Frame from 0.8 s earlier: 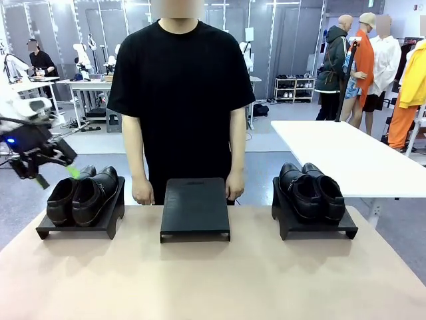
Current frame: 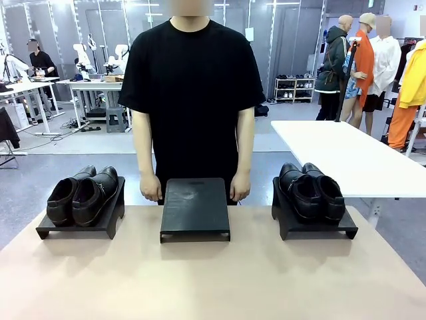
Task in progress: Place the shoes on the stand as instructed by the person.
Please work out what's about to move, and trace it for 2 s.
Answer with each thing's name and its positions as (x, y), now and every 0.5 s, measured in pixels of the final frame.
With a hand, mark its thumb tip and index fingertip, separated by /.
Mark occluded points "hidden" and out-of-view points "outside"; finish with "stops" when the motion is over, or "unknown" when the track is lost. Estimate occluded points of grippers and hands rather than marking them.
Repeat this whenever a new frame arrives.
human hand on the right: (232, 198)/(236, 201) (238, 198)/(242, 201) stops

